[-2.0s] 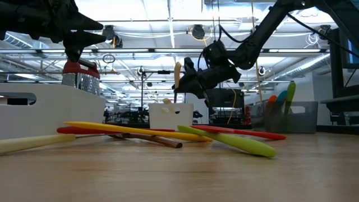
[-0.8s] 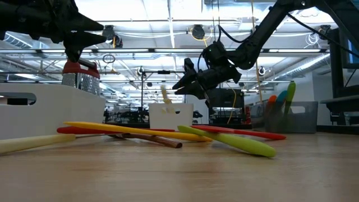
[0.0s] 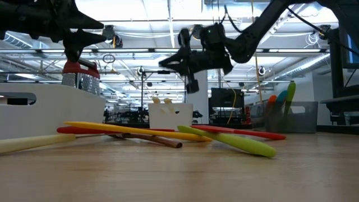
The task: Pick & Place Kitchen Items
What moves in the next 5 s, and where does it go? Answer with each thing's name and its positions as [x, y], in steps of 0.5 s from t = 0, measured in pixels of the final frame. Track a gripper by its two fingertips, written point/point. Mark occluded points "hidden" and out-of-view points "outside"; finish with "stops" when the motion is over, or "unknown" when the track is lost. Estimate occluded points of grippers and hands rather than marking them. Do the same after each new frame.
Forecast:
robot's left gripper: [108, 38]/[105, 27] [108, 38]/[106, 27] [109, 27]/[107, 15] [113, 19]/[112, 7] [123, 10]/outside [107, 26]/[116, 6] [81, 60]/[97, 41] [52, 78]/[71, 61] [27, 113]/[48, 101] [5, 132]/[28, 125] [16, 132]/[34, 127]
robot's right gripper: [159, 62]/[159, 64] [157, 36]/[157, 36] [192, 23]/[192, 24] [227, 12]/[227, 12] [255, 10]/[255, 10] [264, 12]/[264, 12] outside outside stops

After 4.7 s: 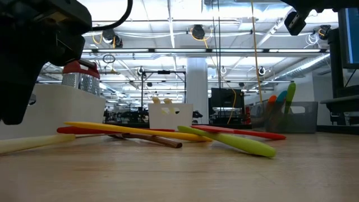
cream-handled knife: [52, 141] [52, 141] [52, 141] [52, 141] [51, 140] [50, 140] [50, 135] [50, 124] [49, 113] [46, 115] [43, 116]
robot's left gripper: [8, 132]/[29, 128] [18, 133]/[36, 128] [18, 167]/[36, 166] [23, 167]/[40, 167] [24, 167]/[36, 167] [24, 165]/[28, 165] [25, 152]/[30, 152] [23, 151]/[28, 151] [20, 123]/[25, 122] [4, 125]/[8, 124] [4, 124]/[8, 124]

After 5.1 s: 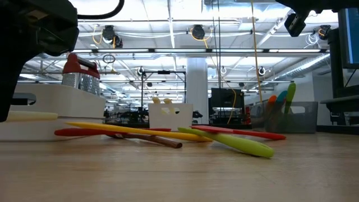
cream-handled knife: [43, 117] [64, 63] [147, 21] [160, 41] [173, 61] [184, 80] [183, 93] [178, 98] [177, 103] [179, 107] [181, 111]
robot's left gripper: [4, 123]/[9, 123] [45, 65]/[50, 62] [149, 28]/[152, 25] [194, 31]/[196, 28] [188, 51]/[190, 49] [185, 81]/[187, 80] [184, 90]/[186, 88] [180, 93]/[182, 92] [176, 96]/[182, 92] [179, 88]/[186, 82] [185, 65]/[193, 54]
robot's right gripper: [275, 0]/[275, 0] [275, 0]/[275, 0] [270, 7]/[270, 7] [269, 8]/[269, 8] [269, 8]/[269, 8] [270, 9]/[270, 9] stops

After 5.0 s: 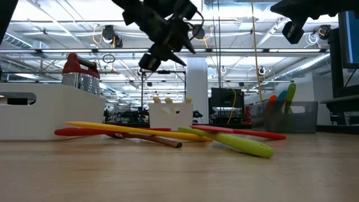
red silicone spatula: [238, 132] [238, 132] [238, 132] [238, 132] [238, 132] [238, 132] [238, 132] [238, 132] [238, 132] [238, 132] [241, 102]
robot's left gripper: [185, 65]/[193, 54] [160, 76]/[169, 67] [166, 70]/[176, 62] [169, 63]/[177, 55] [204, 56]/[215, 43] [167, 23]/[174, 14] [119, 14]/[122, 1] outside [89, 1]/outside outside outside
robot's right gripper: [270, 11]/[270, 11] [272, 15]/[272, 15] [271, 14]/[271, 14] [271, 14]/[271, 14] [278, 10]/[278, 10] [259, 17]/[259, 17] [246, 30]/[244, 32] [253, 92]/[241, 93] [259, 120]/[241, 119] [246, 149]/[230, 145] [239, 141]/[237, 141]

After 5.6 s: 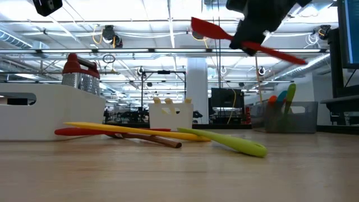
red silicone spatula: [247, 43] [265, 40] [273, 62] [281, 83] [285, 100] [286, 111] stops
robot's left gripper: outside outside outside outside outside outside outside [94, 3]/outside [104, 26]/[102, 11] [119, 24]/[120, 11] [128, 45]/[129, 37]
robot's right gripper: [232, 47]/[232, 49] [246, 48]/[247, 49] [263, 66]/[265, 68] [272, 89]/[274, 90] [282, 104]/[286, 105] [281, 103]/[287, 105] [276, 89]/[281, 91] [271, 47]/[273, 50] [285, 11]/[286, 15] [293, 20]/[293, 24] [284, 28]/[284, 33]

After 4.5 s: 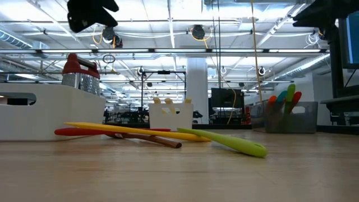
yellow silicone spatula: [137, 131] [137, 131] [137, 131] [137, 131] [137, 131] [137, 131] [137, 131] [137, 131] [137, 131] [131, 131] [124, 130]
green silicone spatula: [224, 141] [224, 141] [224, 141] [224, 141] [224, 141] [224, 141] [224, 141] [224, 141] [224, 141] [219, 138] [215, 136]
robot's left gripper: [119, 24]/[120, 11] [128, 45]/[129, 37] [144, 77]/[143, 72] [147, 104]/[149, 102] [147, 108]/[149, 107] [140, 123]/[143, 124] [130, 127]/[133, 130] [130, 127]/[134, 130] [130, 131]/[133, 134] [126, 145]/[131, 149] [126, 138]/[127, 139]
robot's right gripper: [293, 20]/[293, 24] [284, 28]/[284, 33] [284, 31]/[283, 36] [286, 27]/[285, 32] [288, 25]/[286, 30] stops

